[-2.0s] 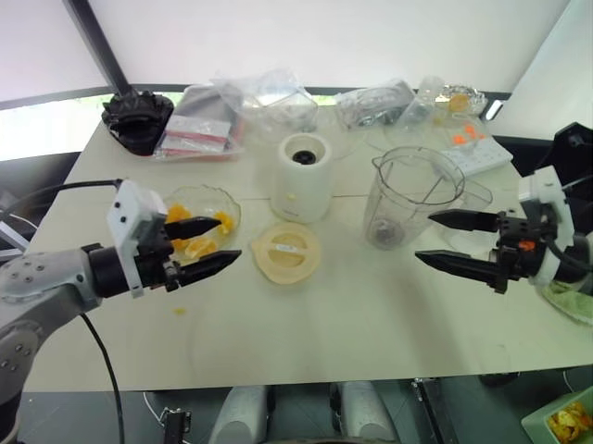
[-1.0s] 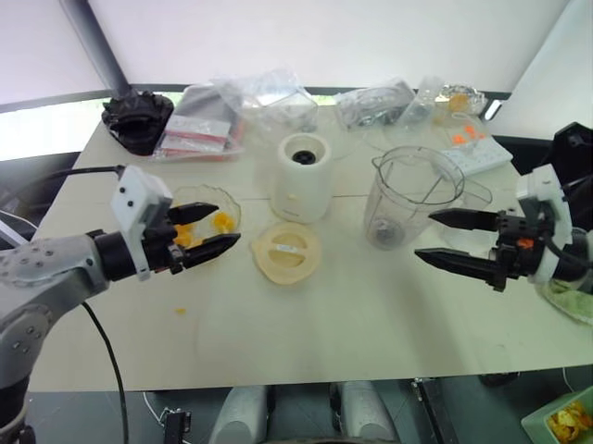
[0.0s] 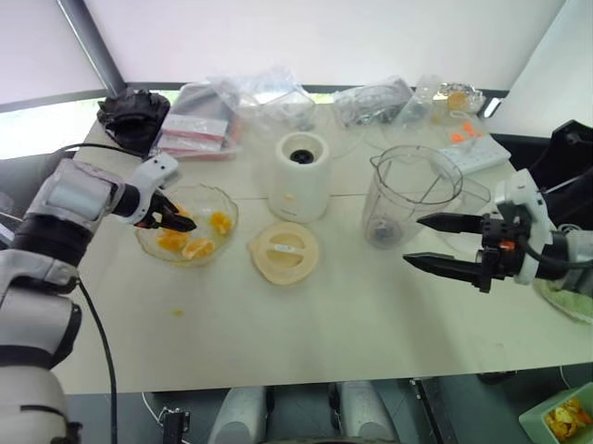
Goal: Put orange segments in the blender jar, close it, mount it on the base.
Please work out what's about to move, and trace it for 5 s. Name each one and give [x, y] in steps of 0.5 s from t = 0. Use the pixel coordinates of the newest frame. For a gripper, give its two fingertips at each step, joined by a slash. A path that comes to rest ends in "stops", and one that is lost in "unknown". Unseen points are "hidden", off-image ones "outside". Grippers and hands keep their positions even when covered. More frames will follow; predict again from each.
left gripper: [180, 212]/[196, 228] [191, 228]/[208, 241] [197, 233]/[215, 246] [193, 241]/[208, 252] [198, 241]/[214, 250] [202, 242]/[215, 250] [206, 244]/[213, 250] [201, 210]/[207, 216] [204, 238]/[210, 244] [206, 231]/[221, 241] [207, 232]/[222, 242]
right gripper: [416, 220]/[402, 256] [416, 224]/[401, 259] [417, 226]/[400, 261] [418, 223]/[400, 258] [417, 220]/[400, 255] [415, 218]/[397, 254] [413, 218]/[395, 253] [406, 218]/[389, 254] stops

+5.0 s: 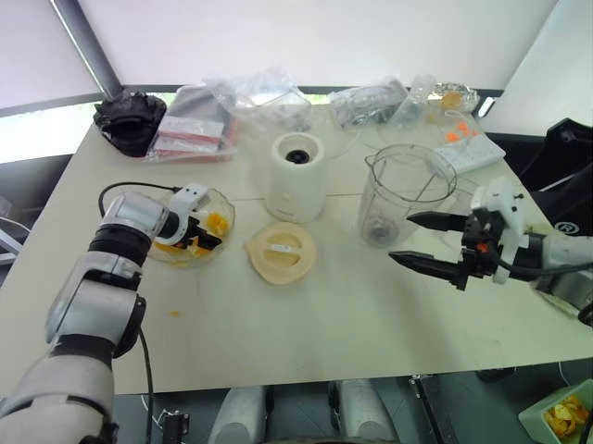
orange segment: [203, 244] [203, 244] [202, 242] [194, 221] [216, 149] [275, 173] [335, 196] [383, 216] [383, 216] [384, 217] [379, 217]
left gripper: [207, 232]/[222, 242] [204, 236]/[219, 244] [201, 241]/[207, 246] [196, 217]/[202, 223] [220, 144]/[225, 150] [285, 136]/[298, 150] [351, 127]/[371, 151] [397, 111]/[425, 139] [306, 132]/[326, 155] [285, 215]/[299, 245] [294, 220]/[314, 249]
right gripper: [406, 218]/[388, 253] [407, 217]/[388, 253] [407, 217]/[389, 253] [409, 217]/[389, 253] [410, 218]/[390, 253] [420, 227]/[392, 258] [429, 235]/[393, 263] [435, 239]/[394, 265] [482, 241]/[433, 251] [559, 263]/[507, 258] [557, 255]/[509, 247]

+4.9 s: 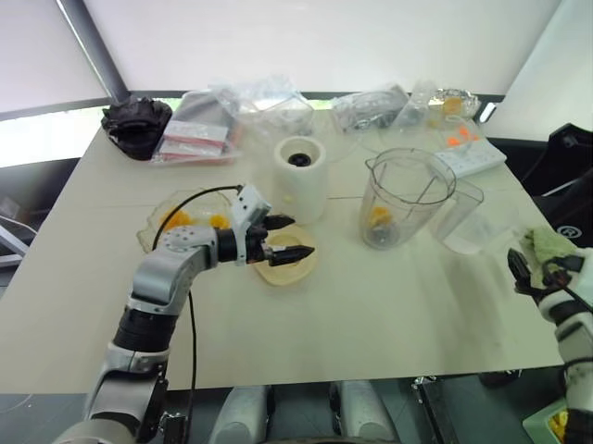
translucent measuring cup: [479, 220] [476, 219] [475, 218] [475, 218] [479, 221] [486, 221] [493, 218] [500, 216] [532, 178] [538, 127] [521, 122]
left gripper: [296, 220]/[315, 250] [287, 219]/[308, 247] [282, 217]/[304, 245] [282, 214]/[304, 242] [282, 213]/[305, 241] [284, 209]/[307, 238] [285, 204]/[308, 233] [286, 200]/[309, 228] [289, 199]/[313, 227] stops
right gripper: [559, 258]/[510, 249] [552, 245]/[507, 240] [548, 238]/[505, 233] [541, 232]/[501, 228] [528, 226]/[512, 227] [529, 219]/[520, 221] [535, 216]/[526, 218] [542, 214]/[533, 216] [579, 178]/[570, 182] [591, 123]/[588, 129] [582, 97]/[574, 103]

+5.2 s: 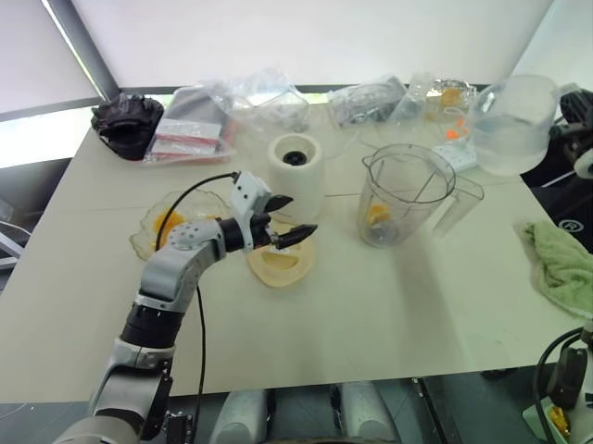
translucent measuring cup: [513, 125] [504, 129] [491, 138] [505, 140] [542, 146] [532, 203] [515, 213] [505, 223] stops
right gripper: [576, 91]/[566, 96] [563, 87]/[552, 95] [545, 92]/[535, 102] [556, 104]/[548, 114] [591, 137]/[588, 143] [575, 197]/[566, 200] [555, 215]/[545, 216] [543, 236]/[530, 235] [547, 249]/[530, 245] [534, 253]/[512, 248] [502, 244]/[475, 234]

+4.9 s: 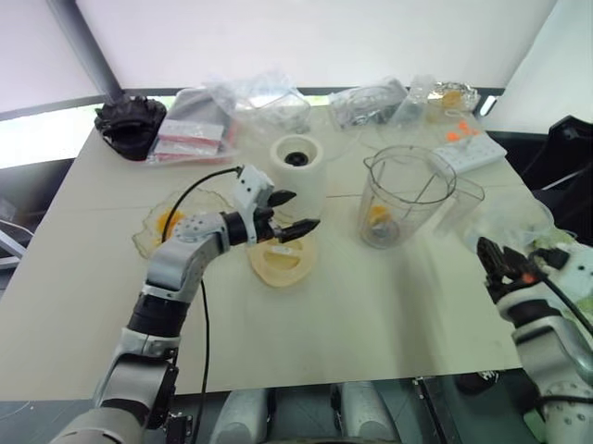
orange segment: [378, 216] [378, 216] [378, 216] [376, 216] [374, 216] [374, 208] [373, 193] [371, 177] [356, 201] [352, 228] [346, 229]
clear blender jar: [409, 195] [409, 195] [409, 195] [409, 195] [409, 195] [410, 186] [407, 164] [403, 142] [385, 164] [381, 202] [373, 204]
left gripper: [296, 193]/[321, 221] [295, 194]/[319, 221] [294, 195]/[319, 222] [293, 194]/[318, 221] [292, 194]/[317, 220] [286, 194]/[310, 221] [279, 204]/[297, 235] [272, 214]/[285, 249] [273, 222]/[277, 257] [281, 231]/[279, 263] [283, 236]/[281, 264]
right gripper: [506, 247]/[481, 237] [486, 233]/[450, 224] [472, 222]/[434, 214] [466, 215]/[437, 211] [459, 209]/[441, 207] [459, 193]/[448, 194] [461, 166]/[451, 168] [463, 139]/[453, 142] [444, 163]/[434, 166] [434, 201]/[423, 203] [424, 204]/[415, 206]

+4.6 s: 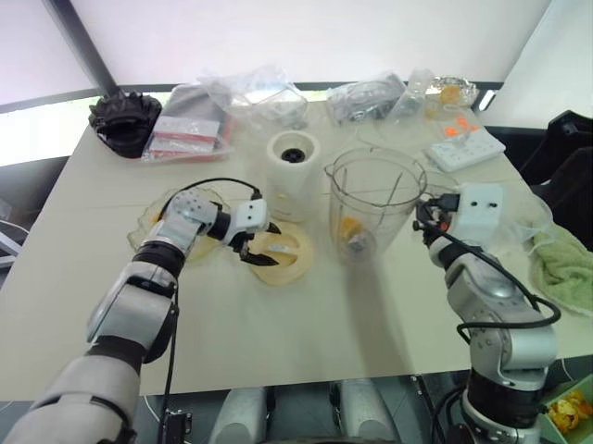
orange segment: [350, 228] [345, 230] [339, 232] [340, 234] [339, 240] [322, 244] [304, 246] [303, 248] [302, 250] [299, 253] [298, 254]
clear blender jar: [378, 202] [372, 204] [366, 207] [368, 210] [368, 218] [343, 226] [322, 228] [322, 229] [322, 229] [318, 231] [316, 230]
translucent measuring cup: [507, 225] [507, 225] [507, 225] [506, 224] [504, 222] [501, 221] [497, 219] [496, 219] [496, 220] [490, 224] [487, 225]
cream blender lid: [280, 254] [280, 254] [280, 254] [277, 236] [269, 187] [277, 145] [316, 182] [326, 207] [317, 213] [314, 214] [311, 213]
left gripper: [281, 233]/[279, 264] [283, 237]/[282, 264] [285, 241]/[285, 264] [282, 224]/[283, 238] [273, 174]/[276, 190] [282, 129]/[286, 149] [324, 166]/[324, 186] [334, 192]/[334, 210] [325, 199]/[325, 216] [320, 201]/[323, 217] [316, 200]/[321, 215]
right gripper: [430, 203]/[421, 204] [423, 204]/[414, 206] [416, 206]/[407, 208] [418, 211]/[409, 212] [418, 220]/[409, 222] [397, 223]/[387, 224] [376, 221]/[366, 223] [375, 223]/[365, 225] [372, 222]/[362, 224] [369, 221]/[359, 223] [366, 219]/[356, 221]

